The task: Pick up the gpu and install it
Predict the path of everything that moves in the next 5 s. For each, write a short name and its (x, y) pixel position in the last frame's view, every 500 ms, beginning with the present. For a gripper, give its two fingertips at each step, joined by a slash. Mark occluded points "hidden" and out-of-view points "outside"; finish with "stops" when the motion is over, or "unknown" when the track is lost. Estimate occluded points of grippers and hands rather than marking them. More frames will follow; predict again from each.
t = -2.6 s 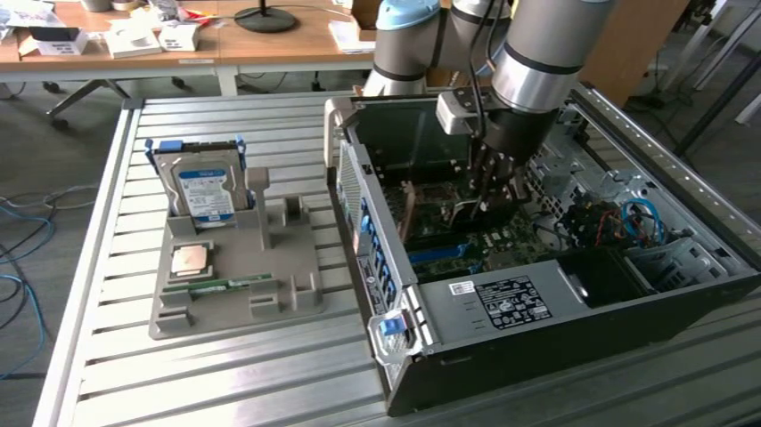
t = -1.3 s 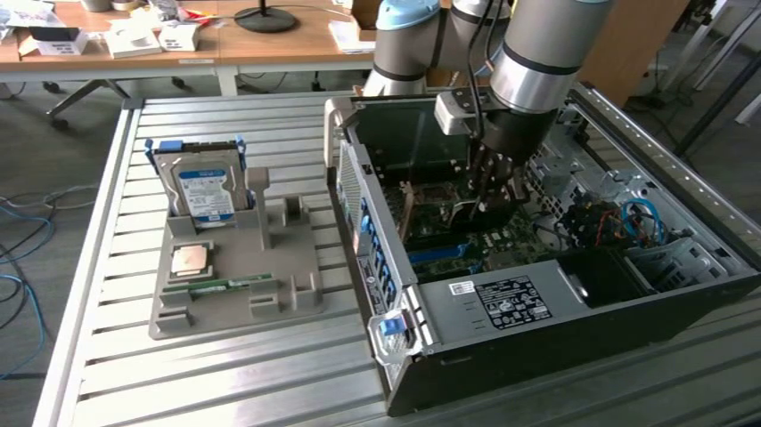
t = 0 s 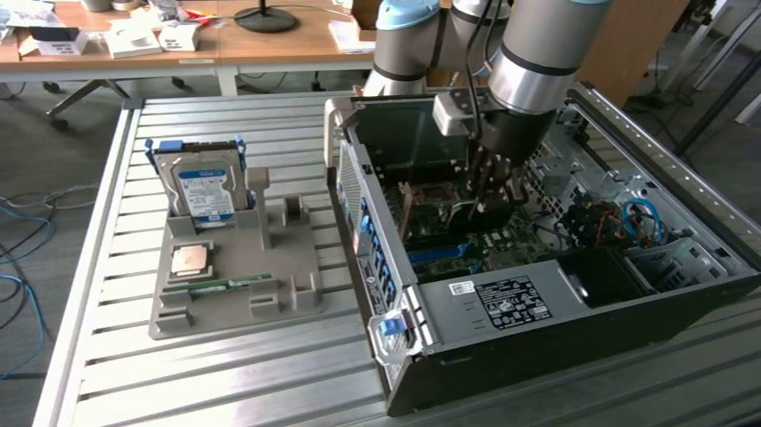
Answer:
graphics card with metal bracket: (451, 222) (450, 224) (449, 226) (448, 227) (447, 228) (447, 229) (446, 229) (444, 230) stops
gripper: (471, 206)/(476, 215) (470, 209)/(475, 218) (470, 211)/(474, 220) (467, 211)/(472, 220) (468, 213)/(473, 223) (469, 215)/(473, 224) (467, 215)/(472, 224) (466, 216)/(470, 225) (464, 216)/(469, 226) stops

